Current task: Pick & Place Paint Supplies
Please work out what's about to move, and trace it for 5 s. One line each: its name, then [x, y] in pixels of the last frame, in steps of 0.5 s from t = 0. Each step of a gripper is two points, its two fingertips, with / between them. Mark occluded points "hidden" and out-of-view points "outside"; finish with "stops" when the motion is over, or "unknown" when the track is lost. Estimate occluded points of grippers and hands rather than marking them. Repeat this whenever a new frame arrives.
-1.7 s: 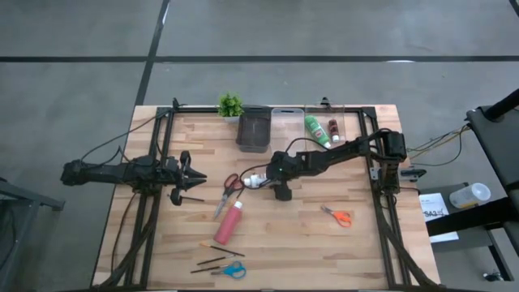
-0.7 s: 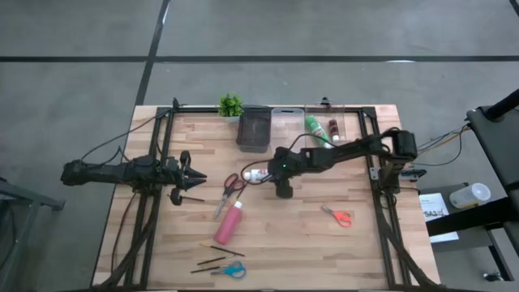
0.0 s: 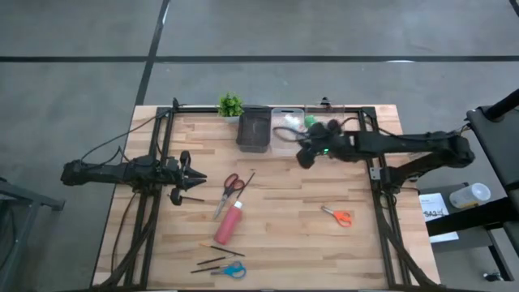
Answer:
white paint bottle: [298, 128] [325, 117] [334, 116] [329, 124] [327, 129] stops
robot's right gripper: [301, 141]/[308, 134] [325, 130]/[334, 127] [329, 128]/[337, 127] [326, 134]/[334, 133] [320, 133]/[332, 132] [320, 133]/[331, 131] [305, 138]/[313, 131] [282, 186]/[277, 170] [259, 206]/[251, 192] [244, 222]/[235, 210] [238, 223]/[229, 212]

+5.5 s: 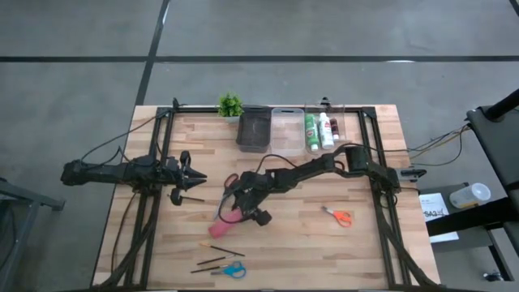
pink paint bottle: [228, 221] [228, 221] [228, 221] [228, 221] [228, 220] [230, 219] [234, 209] [255, 184] [293, 150] [332, 115] [330, 120]
robot's right gripper: [240, 222]/[232, 211] [241, 222]/[233, 211] [240, 221]/[234, 211] [240, 221]/[234, 211] [240, 221]/[234, 212] [241, 220]/[235, 211] [247, 211]/[242, 200] [268, 188]/[266, 177] [306, 144]/[313, 135] [329, 128]/[340, 125] [330, 131]/[340, 129]

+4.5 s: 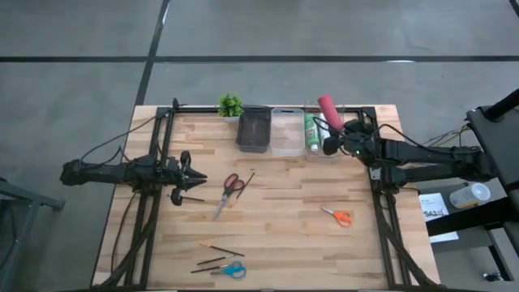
robot's right gripper: [329, 128]/[340, 125] [330, 131]/[340, 129] [326, 135]/[337, 132] [323, 133]/[336, 130] [314, 131]/[327, 125] [292, 148]/[301, 135] [274, 180]/[277, 164] [272, 197]/[270, 180] [255, 200]/[252, 184] [245, 194]/[243, 179] [227, 195]/[227, 180]

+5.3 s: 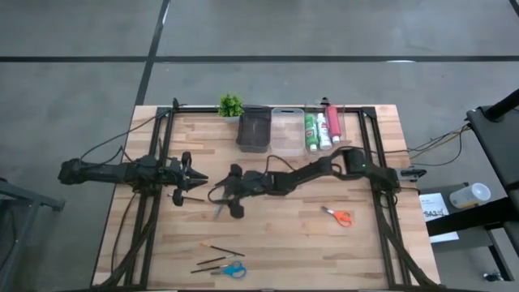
robot's right gripper: [215, 201]/[216, 186] [204, 206]/[205, 191] [200, 208]/[202, 193] [202, 208]/[204, 193] [203, 212]/[204, 197] [224, 206]/[224, 191] [263, 192]/[264, 177] [289, 182]/[291, 167] [288, 180]/[290, 165] [283, 175]/[285, 159] [277, 167]/[280, 150]

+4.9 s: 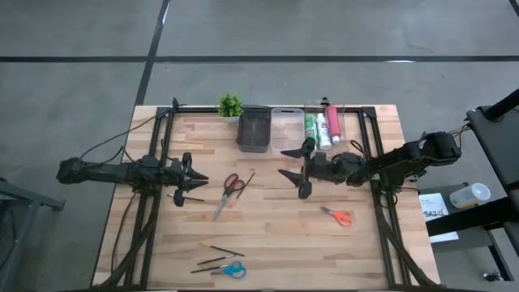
robot's left gripper: [209, 179]/[208, 183] [209, 179]/[208, 183] [209, 179]/[208, 183] [209, 179]/[208, 183] [209, 179]/[208, 183] [208, 180]/[207, 184] [202, 191]/[202, 194] [205, 195]/[206, 198] [195, 198]/[196, 201] [197, 194]/[198, 198] [197, 192]/[199, 198]
robot's right gripper: [278, 169]/[280, 152] [276, 158]/[278, 141] [276, 152]/[274, 140] [267, 167]/[270, 149] stops

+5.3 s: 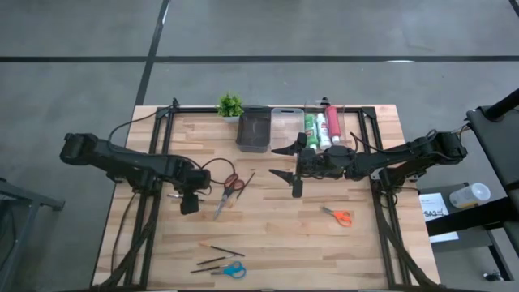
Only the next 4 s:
robot's left gripper: [195, 192]/[195, 201] [196, 188]/[198, 197] [199, 192]/[200, 201] [199, 192]/[200, 201] [200, 193]/[200, 197] [201, 195]/[201, 195] stops

